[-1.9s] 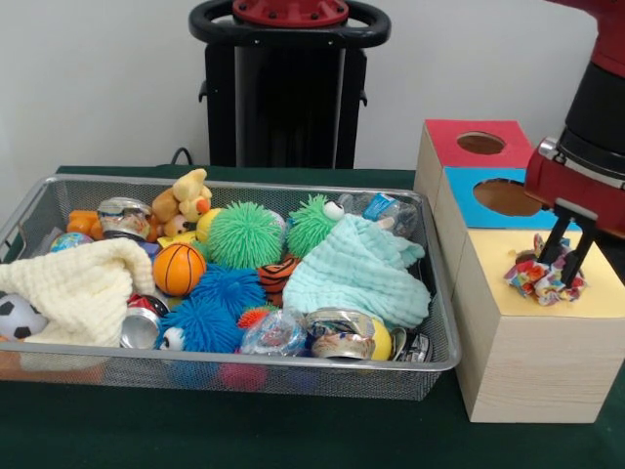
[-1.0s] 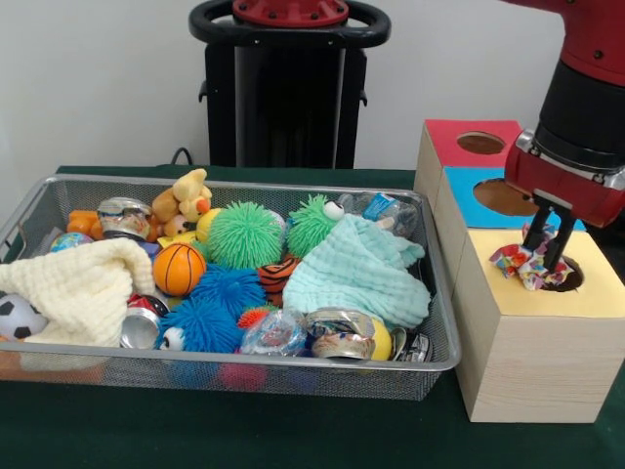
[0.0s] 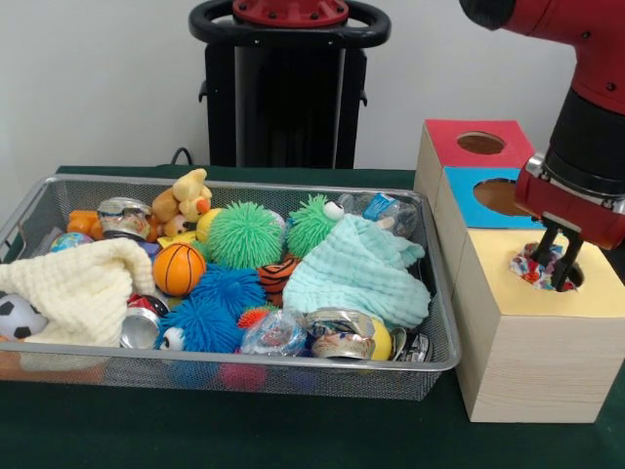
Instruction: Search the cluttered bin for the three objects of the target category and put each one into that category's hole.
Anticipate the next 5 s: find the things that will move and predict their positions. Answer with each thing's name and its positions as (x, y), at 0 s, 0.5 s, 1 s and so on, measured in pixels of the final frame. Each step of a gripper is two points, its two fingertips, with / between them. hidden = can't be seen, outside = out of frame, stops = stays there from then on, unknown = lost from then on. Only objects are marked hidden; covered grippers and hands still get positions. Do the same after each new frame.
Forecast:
crumpled colorful wrapper: (544, 268) hidden hidden hidden hidden hidden hidden hidden (544, 280) hidden hidden
gripper: (535, 279)/(534, 279) (529, 304)/(528, 303) (535, 317)/(509, 303) (536, 319)/(508, 304) (535, 318)/(508, 305) (516, 311)/(516, 311) (515, 311)/(515, 311) (514, 289)/(514, 289) (522, 271)/(522, 271) (537, 274)/(521, 265) (550, 278)/(516, 259)

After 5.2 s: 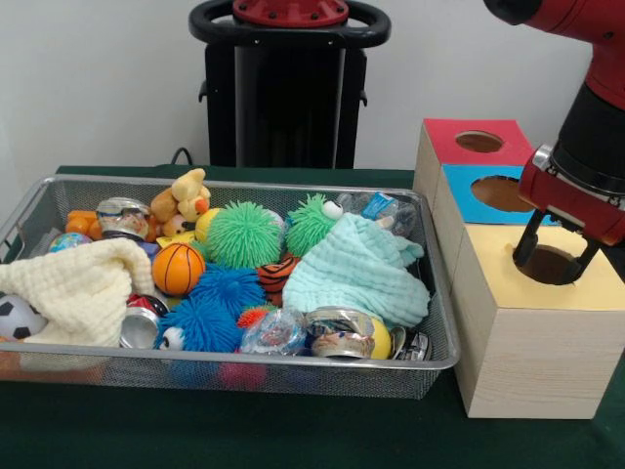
gripper: (550, 278)/(516, 259) (526, 263)/(526, 263) (534, 238)/(534, 238) (450, 202)/(450, 202) (178, 197)/(178, 197) (30, 222)/(30, 222) (91, 245)/(88, 243) (134, 258)/(93, 239) (122, 261)/(81, 243) (79, 255)/(44, 238) (86, 248)/(50, 232)

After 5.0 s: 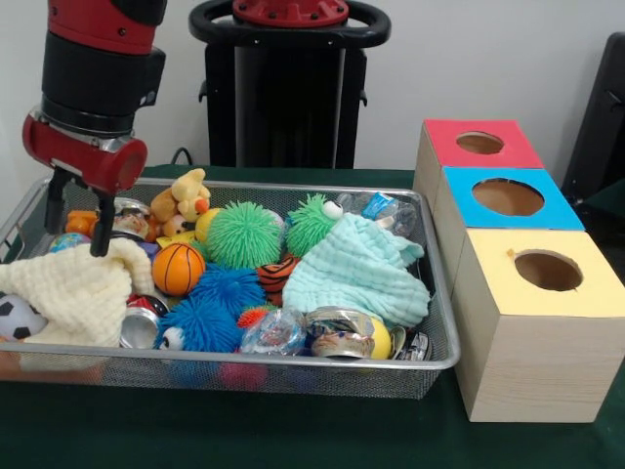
pale yellow cloth: (78, 296) (78, 296) (78, 296) (78, 297) (78, 298) (78, 299) (78, 299) (78, 299) (78, 299) (77, 302) (74, 308)
gripper: (86, 248)/(51, 232) (82, 262)/(45, 247) (101, 295)/(63, 282) (125, 314)/(88, 303) (125, 316)/(89, 304) (91, 312)/(89, 312) (86, 312)/(86, 312) (104, 318)/(69, 307) (100, 314)/(64, 303) (120, 327)/(84, 317) (126, 341)/(91, 333)

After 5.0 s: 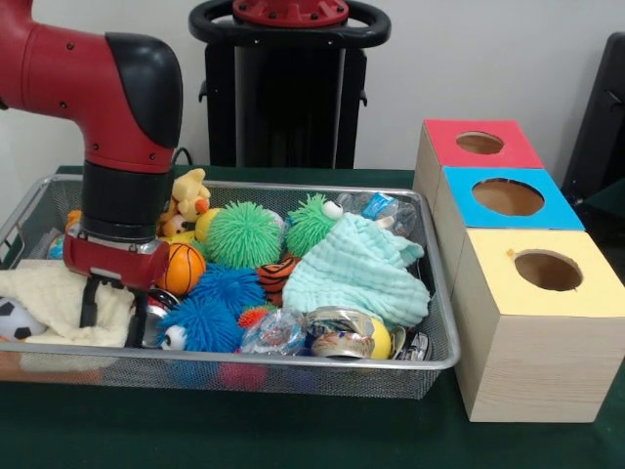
pale yellow cloth: (74, 309) (67, 309) (66, 304) (74, 271) (134, 241) (218, 253) (231, 251) (198, 229) (237, 96) (240, 77) (185, 138)
small orange basketball: (179, 270) (179, 270) (179, 270) (179, 270) (179, 270) (173, 280) stops
gripper: (123, 343)/(90, 335) (100, 337)/(100, 337) (83, 324)/(83, 324) (55, 224)/(55, 224) (140, 182)/(140, 182) (224, 193)/(224, 193) (197, 192)/(197, 192) (173, 164)/(173, 164) outside outside (147, 68)/(147, 68)

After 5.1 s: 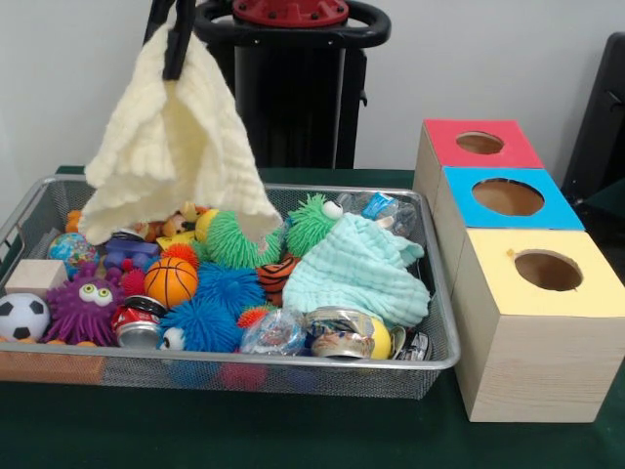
pale yellow cloth: (174, 150) (178, 153) (181, 151) (199, 136) (220, 102) (223, 83) (157, 131) (79, 183) (54, 184) (55, 191) (49, 201)
gripper: (147, 69)/(147, 69) (150, 82)/(150, 82) (156, 79)/(156, 79) (170, 72)/(170, 72) (199, 31)/(199, 31) (195, 12)/(195, 12) (143, 47)/(143, 47) (32, 109)/(32, 109) (21, 116)/(21, 116) (14, 124)/(14, 124) (17, 141)/(17, 141)

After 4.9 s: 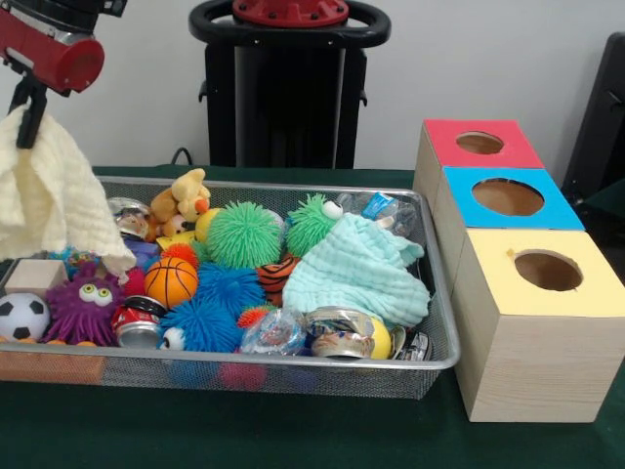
pale yellow cloth: (41, 200) (82, 205) (110, 248) (119, 290) stops
gripper: (16, 140)/(16, 140) (66, 151)/(66, 151) (108, 166)/(72, 148) (110, 170)/(75, 152) (162, 173)/(125, 154) (228, 183)/(190, 165) (231, 202)/(195, 181) (244, 211)/(210, 187) (244, 209)/(211, 183) (241, 202)/(209, 175) (252, 163)/(222, 134)

